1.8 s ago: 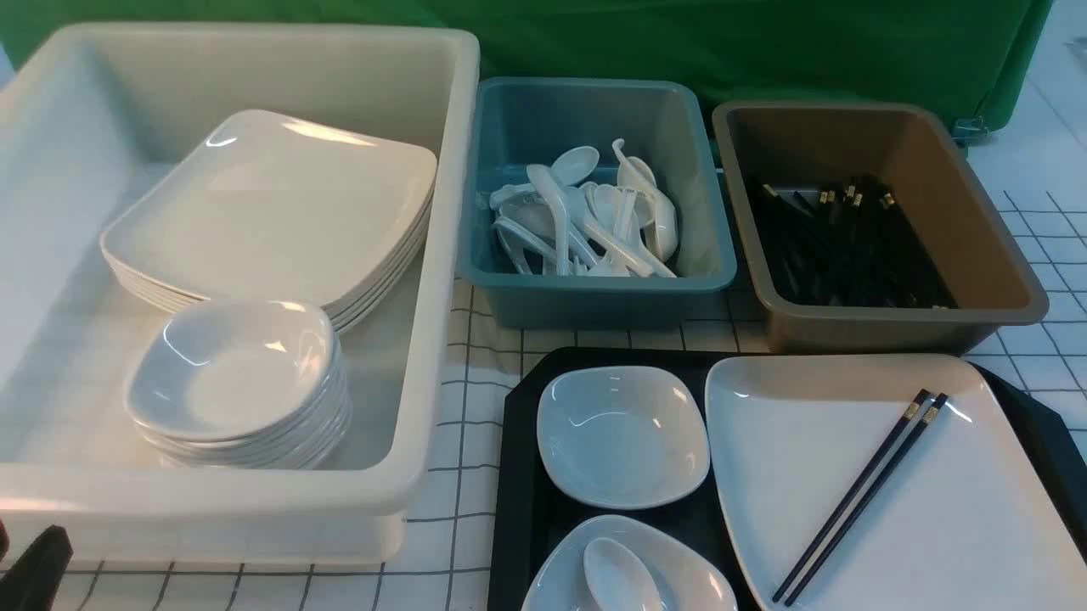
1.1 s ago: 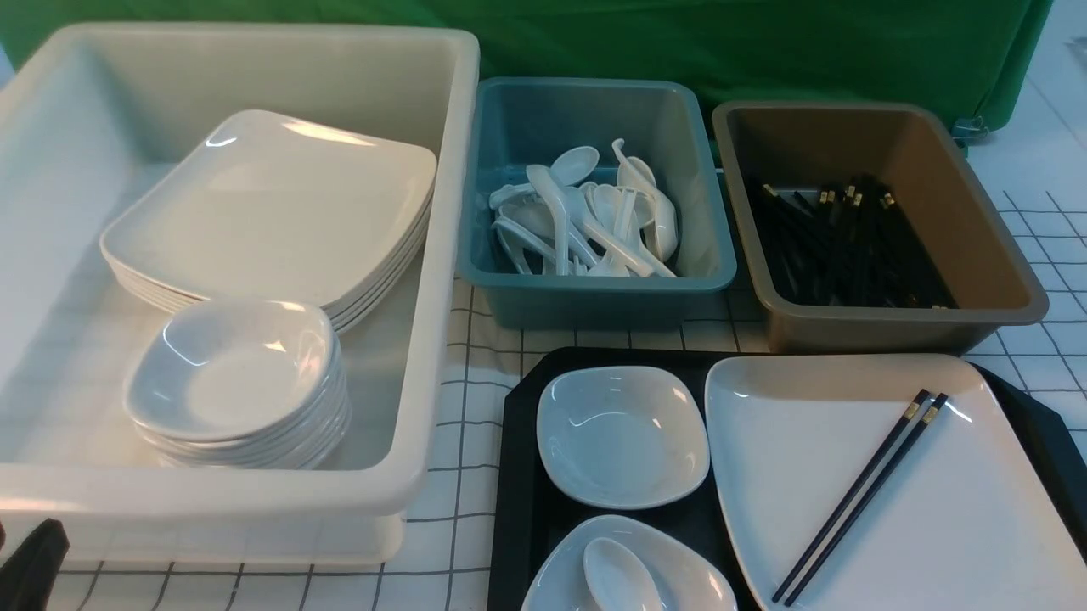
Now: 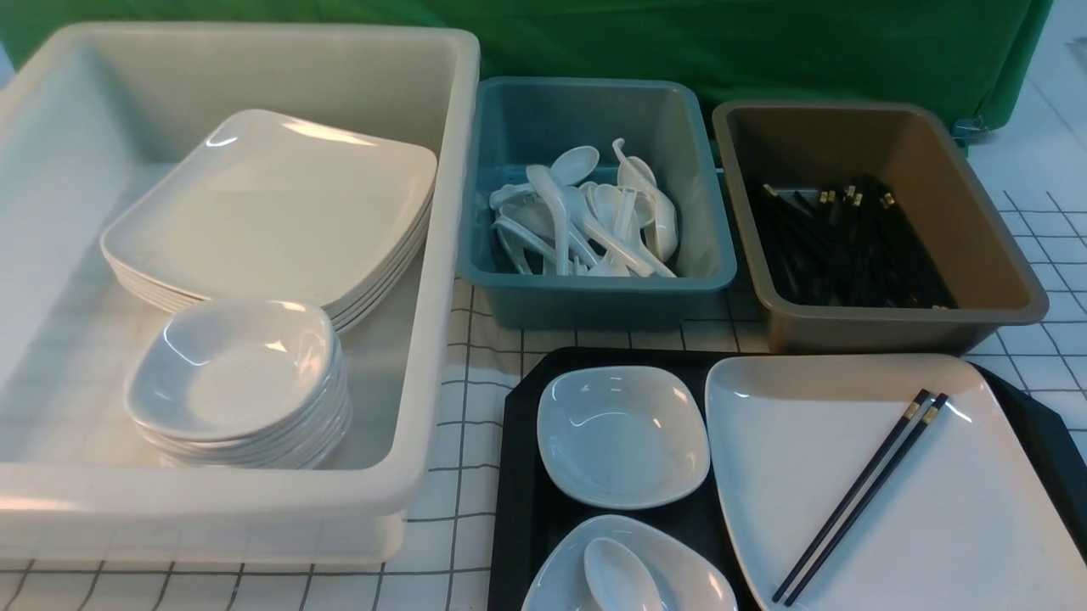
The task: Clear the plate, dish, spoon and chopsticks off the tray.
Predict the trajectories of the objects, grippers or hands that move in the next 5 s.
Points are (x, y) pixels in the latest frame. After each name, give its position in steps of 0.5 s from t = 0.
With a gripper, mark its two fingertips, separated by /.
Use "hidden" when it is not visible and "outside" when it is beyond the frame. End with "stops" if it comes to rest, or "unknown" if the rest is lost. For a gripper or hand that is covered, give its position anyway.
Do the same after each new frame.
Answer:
pair of black chopsticks: (859, 497) (859, 497) (859, 497) (859, 497) (900, 513) (957, 527) (947, 252) (900, 164) (869, 186) (843, 218) (828, 240)
robot's left gripper: outside (116, 311)/(116, 311) (261, 373)/(262, 373) (353, 448)/(354, 449) (344, 449)/(345, 450) (340, 457)/(341, 458) (415, 274)/(416, 275) (614, 168)/(616, 169) (678, 325)/(679, 326) (698, 487)/(699, 489) outside
robot's right gripper: outside outside (1006, 440)/(1038, 448) (903, 409)/(993, 420) (871, 423)/(943, 435) (915, 442)/(934, 443) (919, 152)/(937, 155) (942, 5)/(960, 9) (870, 131)/(911, 139) (1004, 81)/(1021, 80) outside

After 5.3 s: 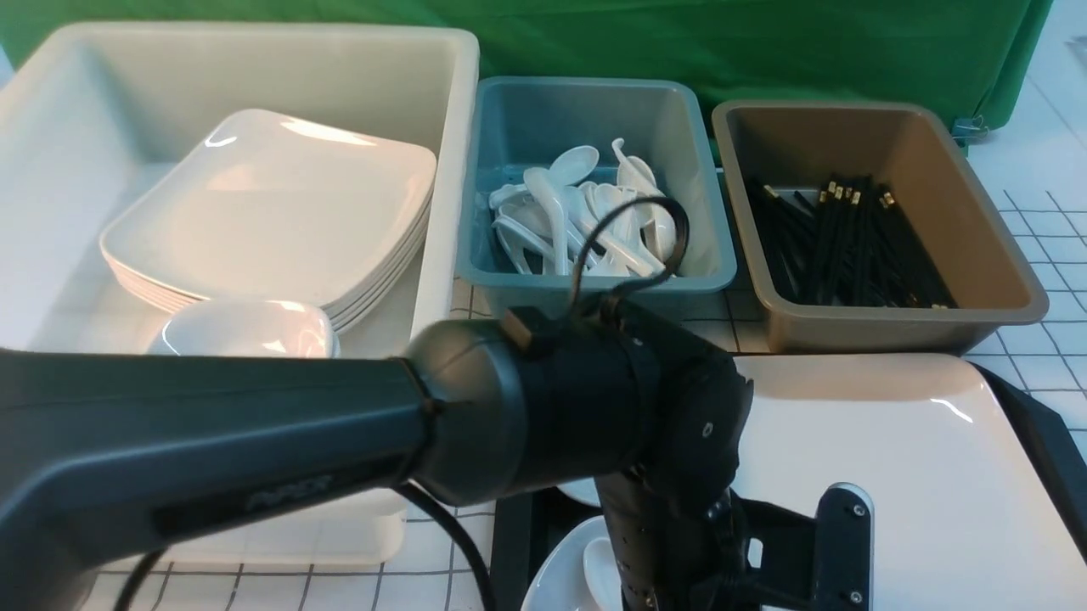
white soup spoon: (627, 587) (620, 592) (606, 400) (591, 75) (569, 249) (586, 260) stops
small white dish: (628, 589) (628, 589) (628, 589) (628, 589) (628, 589) (628, 589) (633, 587) (638, 585) (540, 518) (372, 409) (204, 300)
robot's left gripper: outside outside (726, 423)/(727, 427) (645, 13)/(649, 14) (603, 164)/(646, 181) (619, 510)/(620, 511) (570, 526)/(603, 561) (581, 548)/(594, 561) (609, 492)/(612, 494) (378, 186)/(382, 187) (111, 265)/(115, 264)
robot's right gripper: outside outside outside outside outside (1083, 210)/outside (1080, 239)/outside (1080, 241)/outside (1080, 241)/outside (1042, 209)/(1048, 202) (772, 260)/(772, 258)

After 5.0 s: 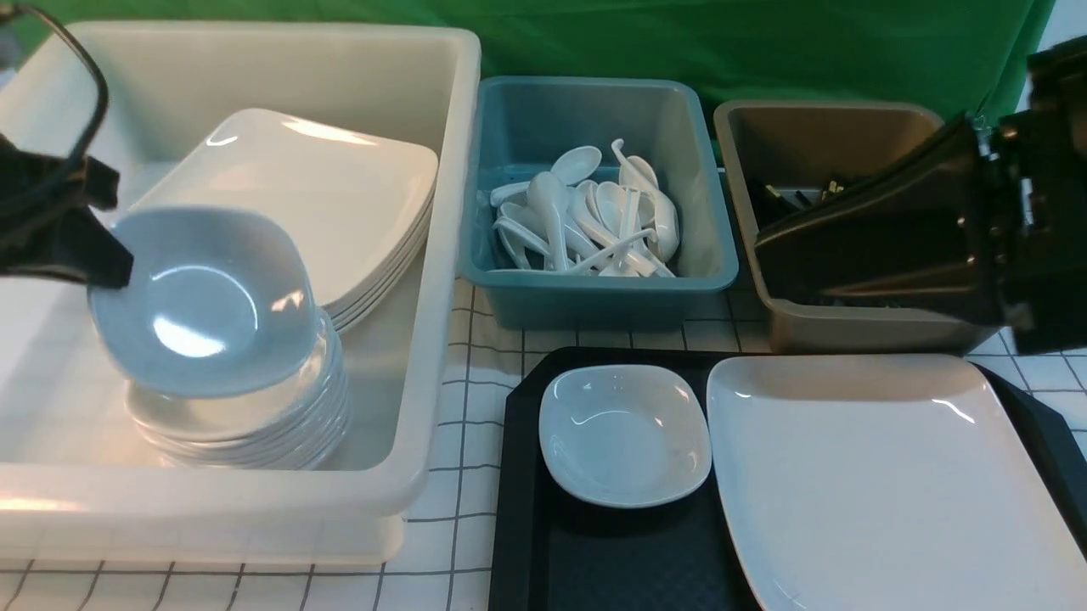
small white dish: (204, 300) (214, 322) (223, 344) (231, 362) (231, 362) (231, 362) (231, 362) (231, 362) (231, 362) (231, 362) hidden
small white dish: (623, 436) (623, 436) (623, 436) (623, 436) (623, 424) (593, 290) (466, 169) (256, 304) (221, 349) (223, 353) hidden
robot's left gripper: (111, 265)/(115, 264) (72, 268)/(116, 263) (483, 212)/(485, 213) (648, 449)/(666, 505) (638, 471)/(648, 506) (665, 434)/(667, 438) (318, 103)/(321, 105) (263, 295)/(276, 300) (295, 263)/(371, 271) (694, 376)/(696, 377) (693, 366)/(742, 382)
robot's right gripper: (772, 260)/(772, 258) (759, 259)/(760, 257) (1018, 304)/(1020, 303) outside outside outside (812, 183)/(813, 182) (674, 189)/(675, 188) (720, 223)/(720, 222) (1011, 239)/(1012, 238) outside

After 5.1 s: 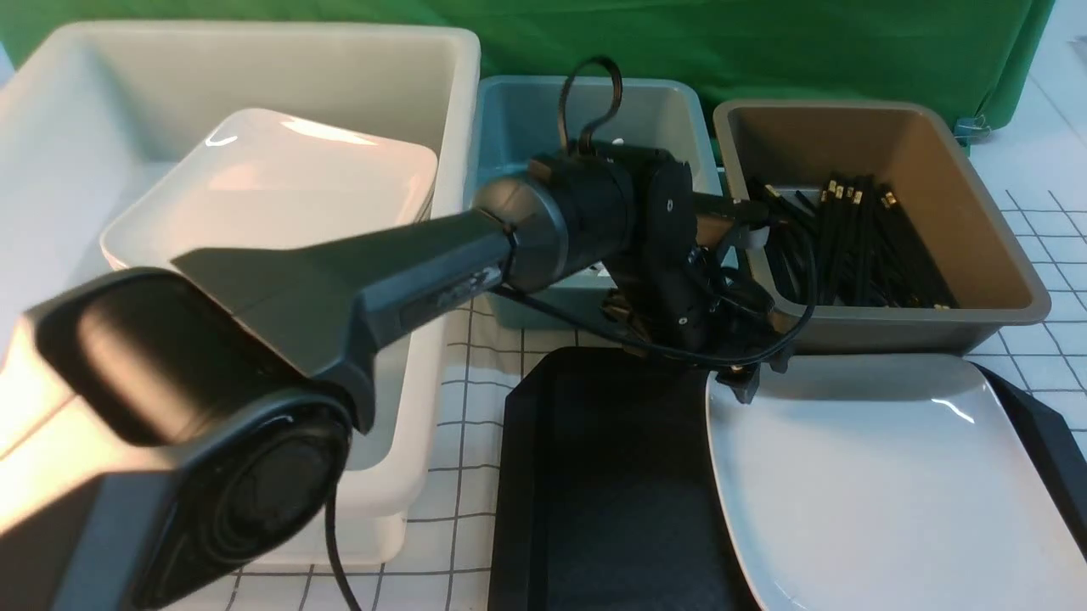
large white square plate: (893, 496) (902, 511) (866, 491) (651, 273) (266, 44) (215, 145) (247, 183) (267, 205) stops
robot's left gripper: (695, 368)/(752, 386) (742, 398)/(760, 402) (775, 331)/(779, 333) (620, 23)/(624, 25) outside (48, 88)/(51, 85) (73, 170)/(87, 162) (47, 199)/(102, 185) (329, 18)/(329, 18) (322, 223)/(322, 223) (226, 497)/(227, 498)
robot's right gripper: outside outside outside outside (799, 195)/(800, 194) (679, 79)/(681, 78) (675, 80)/(676, 80) (674, 78)/(675, 77) outside outside outside

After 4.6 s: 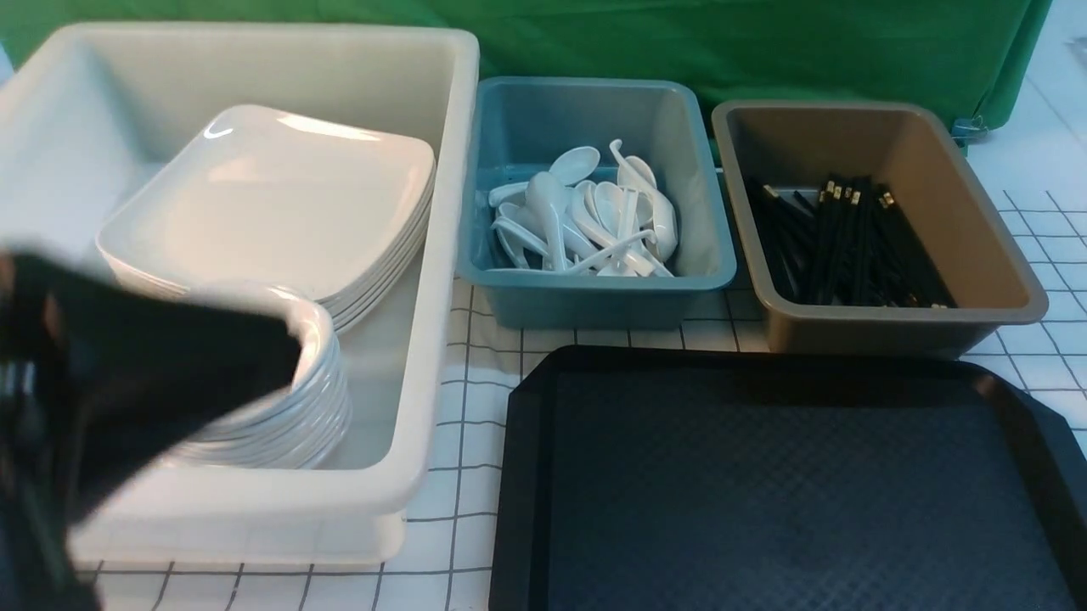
robot's left gripper: (281, 337)/(281, 337) (220, 485)/(222, 486) (209, 473)/(211, 474) (178, 455)/(180, 456) outside (7, 538)/(10, 538) stops

